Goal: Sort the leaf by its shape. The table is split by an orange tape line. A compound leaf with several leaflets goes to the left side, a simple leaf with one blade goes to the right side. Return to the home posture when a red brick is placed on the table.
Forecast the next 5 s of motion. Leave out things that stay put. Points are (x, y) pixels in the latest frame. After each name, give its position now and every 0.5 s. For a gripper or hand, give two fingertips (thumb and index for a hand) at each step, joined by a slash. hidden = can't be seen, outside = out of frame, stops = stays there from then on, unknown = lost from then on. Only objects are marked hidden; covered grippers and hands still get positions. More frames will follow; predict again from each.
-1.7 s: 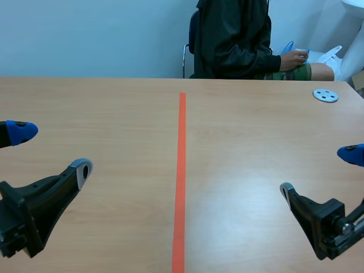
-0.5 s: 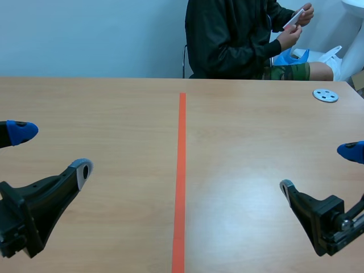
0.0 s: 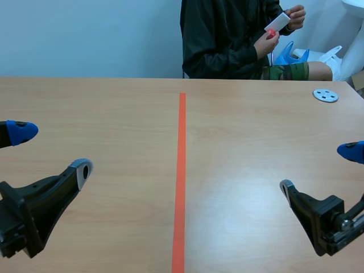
white card with feathery leaf on pink brick: (277, 24) (264, 39) (251, 54) (235, 82) (213, 129) (191, 177) (182, 196) stops
hand (person's right) on the left: (271, 32)/(278, 33) (257, 45)/(262, 47) (243, 58)/(246, 62) (243, 59)/(246, 62) (265, 40)/(269, 39) (286, 21)/(292, 17) outside outside outside outside (280, 35)/(286, 41)
hand (person's left) on the right: (287, 13)/(291, 15) (282, 28)/(285, 31) (278, 43)/(279, 46) (277, 49)/(279, 53) (284, 44)/(287, 47) (291, 38)/(294, 40) outside outside outside outside (273, 29)/(276, 30)
robot's left gripper: (31, 130)/(80, 159) (31, 130)/(80, 159) (31, 130)/(80, 159) (31, 130)/(80, 159) (31, 130)/(80, 159) (31, 130)/(80, 159) (31, 130)/(80, 159) (32, 135)/(81, 164) (38, 147)/(85, 178) (43, 151)/(88, 184) (46, 153)/(90, 189)
robot's right gripper: (286, 187)/(338, 155) (286, 187)/(338, 155) (286, 187)/(338, 155) (286, 187)/(338, 155) (286, 187)/(338, 155) (286, 187)/(338, 155) (286, 187)/(338, 155) (286, 187)/(338, 155) (287, 194)/(339, 162) stops

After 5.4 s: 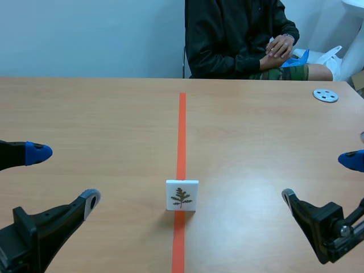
white card with feathery leaf on pink brick: (182, 196) (182, 196) (182, 196) (182, 196) (184, 189) (185, 182) (187, 176) (291, 122) (336, 112) (343, 131) (350, 150)
hand (person's right) on the left: (283, 52)/(290, 55) (284, 49)/(291, 54) (288, 43)/(296, 44) (287, 51)/(293, 50) (287, 51)/(293, 52) (288, 52)/(294, 53) stops
hand (person's left) on the right: (267, 51)/(270, 55) (264, 46)/(267, 52) (274, 28)/(275, 36) (275, 35)/(274, 44) (276, 37)/(275, 46) (277, 38)/(275, 48) (278, 40)/(276, 49) (277, 42)/(276, 51) (283, 46)/(284, 54) (293, 51)/(297, 58) (303, 56)/(311, 63)
robot's right gripper: (288, 196)/(339, 164) (288, 196)/(339, 164) (282, 198)/(331, 165) (227, 201)/(262, 167) (167, 215)/(197, 178) (172, 204)/(180, 193) (185, 173)/(187, 171) (286, 110)/(288, 110) (346, 102)/(349, 102) (344, 128)/(347, 128) (349, 145)/(351, 145)

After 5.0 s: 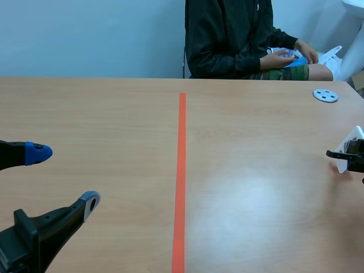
white card with feathery leaf on pink brick: (350, 150) (345, 153) (341, 156) stops
white card with three-lobed leaf on blue brick: hidden hidden hidden hidden hidden (291, 22) (261, 59) (223, 104) (186, 150) (182, 168) (184, 174)
hand (person's right) on the left: (287, 52)/(294, 56) (289, 52)/(295, 56) (291, 53)/(295, 56) (291, 53)/(295, 56) (289, 51)/(295, 54) (284, 41)/(290, 44) (251, 72)/(259, 72) (211, 113)/(222, 108) (171, 153)/(185, 145) (180, 161)/(173, 163) (228, 111)/(215, 120)
hand (person's left) on the right: (303, 56)/(311, 63) outside outside outside outside (297, 10)/(301, 13) (295, 22)/(301, 27) (292, 37)/(301, 45) (289, 53)/(301, 62) (289, 58)/(300, 68) (288, 57)/(296, 66)
robot's left gripper: (46, 154)/(90, 190) (46, 154)/(90, 190) (46, 154)/(90, 190) (46, 154)/(90, 190) (46, 154)/(90, 190) (46, 154)/(90, 190) (46, 154)/(90, 190) (46, 154)/(90, 190) (46, 154)/(90, 190) (46, 154)/(90, 190) (71, 147)/(111, 186)
robot's right gripper: (349, 145)/(351, 145) (337, 148)/(360, 152) (329, 113)/outside (298, 103)/(347, 88) (260, 148)/(305, 126) (221, 169)/(266, 141) (221, 172)/(267, 144) (223, 169)/(270, 143) stops

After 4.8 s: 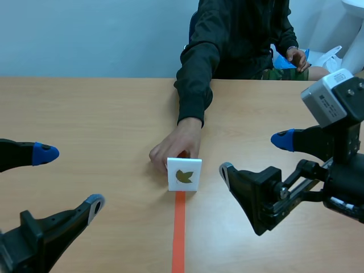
white card with three-lobed leaf on blue brick: (184, 174) (184, 174) (184, 174) (184, 174) (185, 174) (185, 175) (155, 165) (105, 148) (55, 132) (44, 136) (42, 144)
hand (person's right) on the left: (192, 161)/(169, 172) (283, 36)/(284, 42) (288, 54)/(289, 58) (292, 53)/(295, 57) stops
hand (person's left) on the right: (289, 59)/(299, 70) (288, 54)/(292, 60) (293, 60)/(301, 64) outside outside outside outside outside outside outside outside
robot's left gripper: (53, 154)/(95, 193) (92, 160)/(127, 195) (140, 169)/(171, 201) (162, 155)/(192, 183) (175, 153)/(204, 182) (183, 168)/(189, 174) (187, 164)/(188, 165) (97, 85)/(97, 85) (49, 120)/(49, 120) (29, 129)/(30, 129) (39, 138)/(41, 138)
robot's right gripper: (225, 171)/(270, 143) (226, 172)/(272, 144) (231, 169)/(278, 140) stops

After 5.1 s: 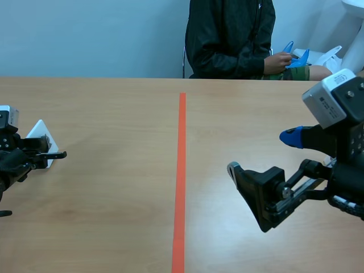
white card with five-lobed leaf on green brick: hidden hidden (303, 30) (287, 32) (271, 34) (246, 67) (215, 119) (185, 172) (179, 182) stops
hand (person's right) on the left: (291, 54)/(292, 57) (291, 55)/(292, 57) (287, 47)/(292, 52) (273, 45)/(280, 49) (259, 43)/(269, 46) (240, 69)/(243, 72) (219, 114)/(209, 118) (197, 158)/(174, 164) (217, 134)/(199, 140) (247, 93)/(240, 97) (276, 52)/(280, 55)
hand (person's left) on the right: outside outside (303, 24)/(310, 21) (290, 36)/(295, 37) (278, 48)/(281, 54) (273, 54)/(275, 61) (273, 57)/(276, 62) (274, 59)/(277, 63) outside outside outside
robot's left gripper: (39, 138)/(41, 138) (9, 133)/(43, 132) (39, 107)/(76, 125) (81, 143)/(119, 175) (85, 152)/(125, 179) (85, 150)/(125, 177) (85, 150)/(125, 177) (85, 151)/(125, 179) (87, 156)/(126, 192) (104, 165)/(137, 196) (139, 168)/(169, 196)

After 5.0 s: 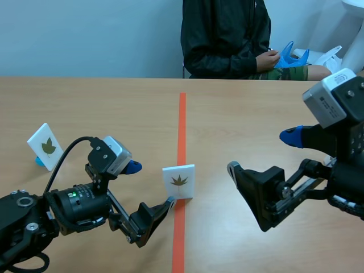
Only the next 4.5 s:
white card with five-lobed leaf on green brick: (179, 182) (179, 182) (179, 182) (179, 180) (176, 177) (150, 151) (63, 141) (29, 151) (23, 165) (21, 173)
white leaf card on green brick: hidden hidden hidden hidden (301, 35) (286, 31) (278, 42) stops
hand (person's right) on the left: (276, 52)/(280, 55) (278, 53)/(281, 56) (280, 53)/(282, 57) (284, 54)/(288, 57) (280, 53)/(283, 56) (280, 42)/(284, 47) (275, 45)/(282, 48) (272, 47)/(280, 48) stops
hand (person's left) on the right: outside outside outside outside (301, 28)/(306, 26) (290, 24)/(296, 25) (286, 32)/(285, 38) (287, 29)/(286, 36) (288, 31)/(289, 37) (288, 33)/(291, 37)
robot's left gripper: (139, 168)/(169, 196) (144, 167)/(174, 193) (162, 165)/(192, 189) (172, 166)/(185, 176) (178, 171)/(178, 172) (165, 152)/(166, 152) (58, 134)/(58, 134) (27, 141)/(28, 141) (21, 159)/(22, 159) (17, 169)/(19, 169)

